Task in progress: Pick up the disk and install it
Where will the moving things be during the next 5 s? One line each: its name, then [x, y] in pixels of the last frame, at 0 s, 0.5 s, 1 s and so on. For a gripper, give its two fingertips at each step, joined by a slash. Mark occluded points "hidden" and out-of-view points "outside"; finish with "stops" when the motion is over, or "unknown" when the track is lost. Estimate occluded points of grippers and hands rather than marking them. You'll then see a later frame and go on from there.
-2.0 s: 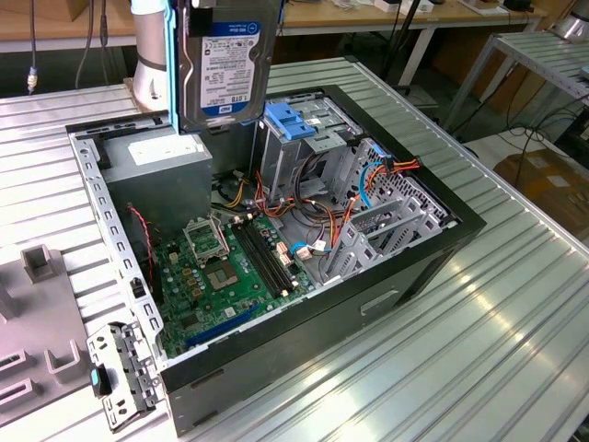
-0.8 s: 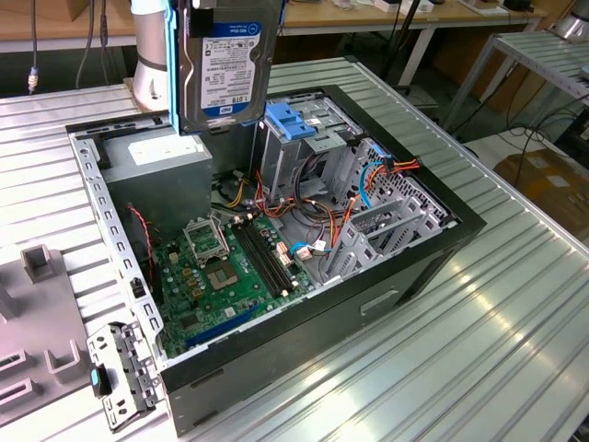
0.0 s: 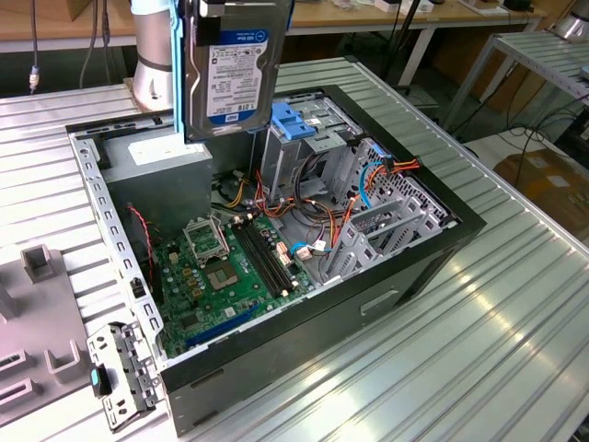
hard disk in blue caddy: [230, 64] [234, 68] [238, 72] [242, 76] [246, 80] [253, 82] [260, 84] [268, 85] [275, 86] [291, 90] [309, 95]
gripper: [193, 28]/[206, 42] [202, 38]/[215, 53] [208, 46]/[222, 61] [210, 47]/[223, 64] [210, 47]/[223, 64] [211, 47]/[224, 64] [222, 46]/[235, 62] [236, 46]/[250, 61] [242, 52]/[256, 67] [256, 64]/[272, 81] [276, 63]/[292, 79]

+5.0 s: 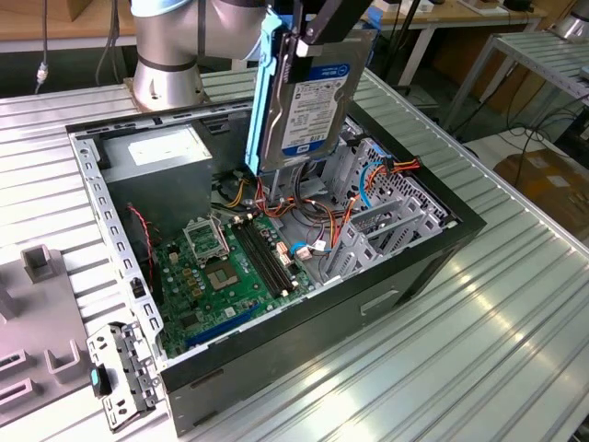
hard disk in blue caddy: [309, 95] [317, 97] [327, 103] [338, 113] [351, 115] [363, 117] [376, 118] [387, 120] stops
gripper: [276, 63]/[292, 79] [289, 64]/[305, 80] [297, 71]/[314, 88] [306, 80]/[324, 97] [318, 90]/[336, 108] [330, 93]/[348, 111] [354, 91]/[373, 107] [367, 89]/[386, 106] stops

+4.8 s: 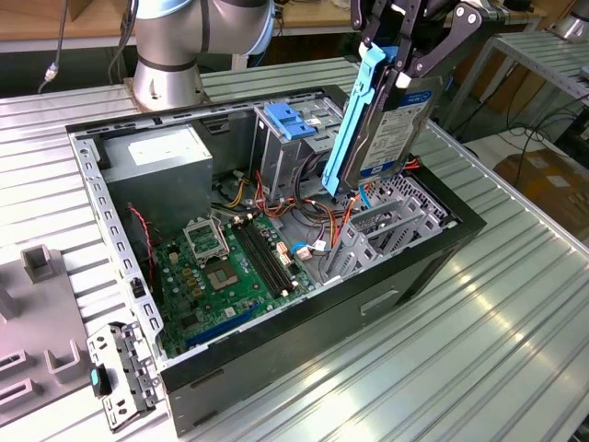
hard disk in blue caddy: [387, 120] [392, 121] [398, 125] [404, 135] [410, 144] [417, 151] [416, 157] [413, 162] [410, 167] [408, 170] [407, 171]
gripper: [367, 89]/[387, 106] [370, 90]/[389, 107] [380, 94]/[400, 110] [387, 108]/[406, 125] [394, 115]/[413, 131] [405, 125]/[423, 141] [404, 137]/[422, 153] [401, 143]/[418, 158] [399, 143]/[417, 159] [397, 143]/[414, 159] [396, 146]/[413, 162]

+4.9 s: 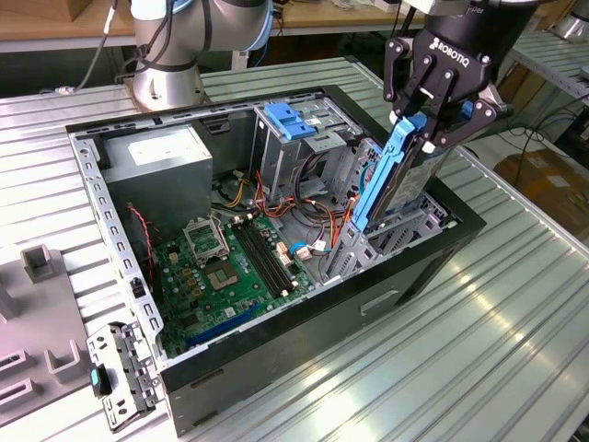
hard disk in blue caddy: [407, 171] [407, 172] [407, 172] [402, 181] [379, 225] [370, 243] stops
gripper: [396, 146]/[413, 162] [395, 147]/[413, 163] [395, 148]/[412, 164] [395, 148]/[412, 164] [395, 148]/[412, 164] [388, 150]/[413, 173] [385, 162]/[405, 181] [387, 174]/[395, 182] [388, 183]/[388, 184] stops

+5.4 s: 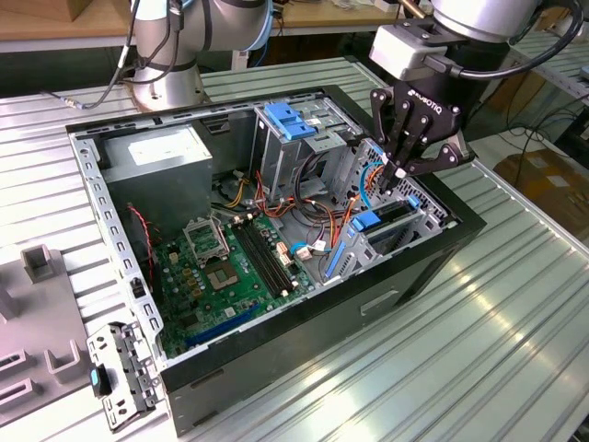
gripper: [388, 184]/[388, 184] [392, 182]/[392, 182] [401, 179]/[401, 179] [409, 176]/[409, 176] [409, 176]/[410, 176] [411, 175]/[412, 175] [416, 171]/[416, 172] [416, 167]/[416, 167] stops

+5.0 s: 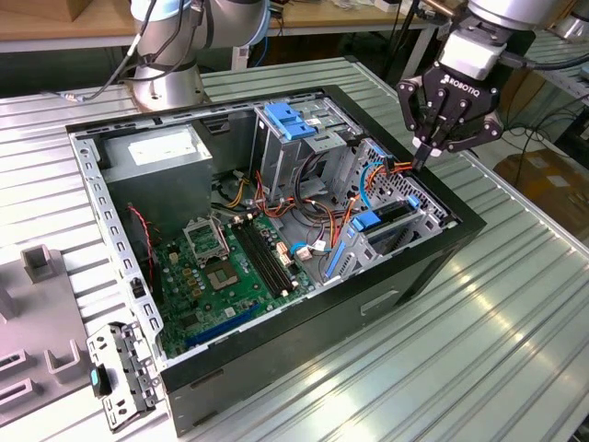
gripper: [418, 163]/[418, 163] [420, 160]/[421, 160] [423, 157]/[423, 157] [424, 155]/[424, 156] [424, 156]/[424, 156] [424, 156]/[425, 156] [428, 154]/[428, 154] [431, 151]/[431, 152] stops

